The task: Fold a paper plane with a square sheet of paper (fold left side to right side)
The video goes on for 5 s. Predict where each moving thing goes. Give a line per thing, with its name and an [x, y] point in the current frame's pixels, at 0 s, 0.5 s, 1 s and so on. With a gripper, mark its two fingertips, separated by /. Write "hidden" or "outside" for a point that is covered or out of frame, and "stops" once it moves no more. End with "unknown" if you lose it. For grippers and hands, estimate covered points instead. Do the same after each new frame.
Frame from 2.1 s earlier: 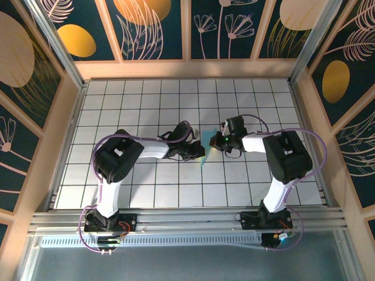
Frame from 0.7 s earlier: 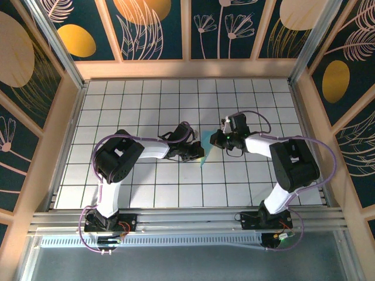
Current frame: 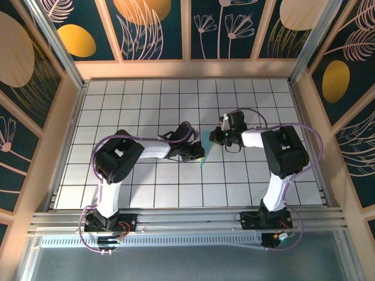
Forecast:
robot's right gripper: [210, 138]/[210, 138] [214, 133]/[214, 133] [222, 123]/[222, 123] [208, 147]/[208, 147] stops

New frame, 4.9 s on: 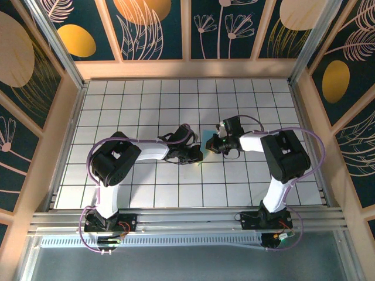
robot's right gripper: [206, 148]/[206, 148] [205, 152]/[205, 152] [203, 152]/[203, 153] [205, 150]/[206, 150] [210, 136]/[210, 136] [209, 140]/[209, 140] stops

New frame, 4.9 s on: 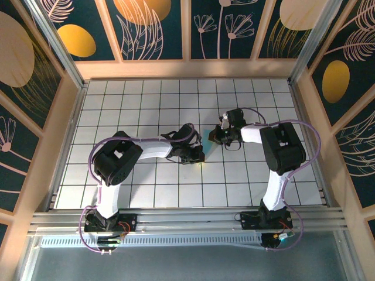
robot's left gripper: [203, 161]/[203, 161] [203, 162]/[203, 162] [201, 163]/[201, 163] [200, 165]/[200, 165] [196, 168]/[196, 168] [207, 153]/[207, 153] [206, 155]/[206, 155] [205, 157]/[205, 157] [198, 165]/[198, 165] [177, 136]/[181, 135] [157, 136]/[164, 134]
robot's right gripper: [209, 140]/[209, 140] [209, 140]/[209, 140] [208, 140]/[208, 140] [208, 140]/[208, 141] [208, 141]/[208, 141] [208, 141]/[208, 141] [208, 141]/[208, 141] [207, 141]/[207, 141] [206, 138]/[207, 138] [206, 129]/[213, 130] [196, 138]/[206, 138]

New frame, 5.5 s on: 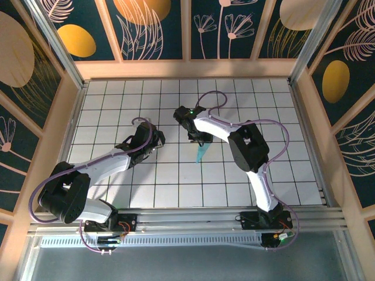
light blue paper: [206, 140] [204, 141] [203, 141] [194, 139] [183, 137] [184, 138] [187, 139] [190, 141] stops
robot's left gripper: [153, 138]/[160, 136] [152, 138]/[160, 136] [149, 137]/[157, 134] [137, 133]/[145, 127] [138, 131]/[145, 124] [139, 133]/[146, 127] [153, 141]/[159, 136] [173, 139]/[179, 134] [178, 142]/[185, 137] [179, 139]/[186, 134] [183, 137]/[190, 133]
robot's right gripper: [200, 140]/[208, 140] [202, 141]/[208, 141] [207, 141]/[207, 141] [212, 123]/[212, 123] [190, 131]/[190, 131] [191, 141]/[192, 141] [195, 141]/[195, 141] stops

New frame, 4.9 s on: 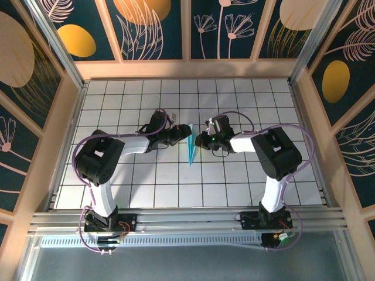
robot's left gripper: [183, 137]/[191, 132] [183, 140]/[189, 137] [183, 139]/[184, 139] [185, 136]/[185, 136] [186, 137]/[186, 137] [186, 137]/[186, 137] [186, 137]/[186, 137] [186, 137]/[186, 137] [186, 137]/[186, 137] [186, 138]/[186, 138] [164, 125]/[172, 119]
robot's right gripper: [195, 143]/[196, 143] [195, 143]/[195, 143] [196, 143]/[198, 143] [196, 138]/[204, 139] [189, 150]/[197, 152] [187, 152]/[195, 154] [186, 147]/[193, 148] [191, 148]/[194, 149] [189, 149]/[192, 150] [189, 152]/[191, 152] [193, 141]/[193, 141]

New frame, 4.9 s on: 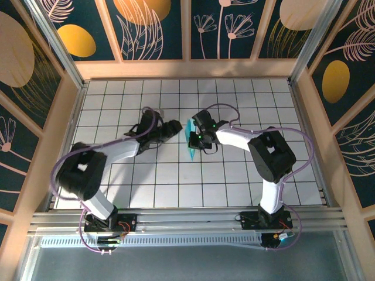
light blue paper: [193, 137] [199, 126] [205, 117] [207, 119] [206, 119] [208, 119] [209, 119] stops
robot's left gripper: [173, 133]/[180, 127] [144, 132]/[156, 126] [141, 137]/[154, 131] [143, 139]/[156, 133] [143, 139]/[156, 133] [142, 138]/[155, 132] [142, 139]/[155, 133] [142, 138]/[156, 132] [143, 134]/[157, 127] [114, 127]/[131, 116] [83, 137]/[103, 126]
robot's right gripper: [192, 146]/[192, 146] [198, 125]/[198, 125] [206, 126]/[207, 126] [206, 127]/[209, 127] [206, 127]/[211, 127] [207, 127]/[213, 127] [209, 129]/[214, 129] [209, 129]/[216, 129] [208, 126]/[216, 126] [216, 121]/[231, 121] [257, 128]/[276, 134]

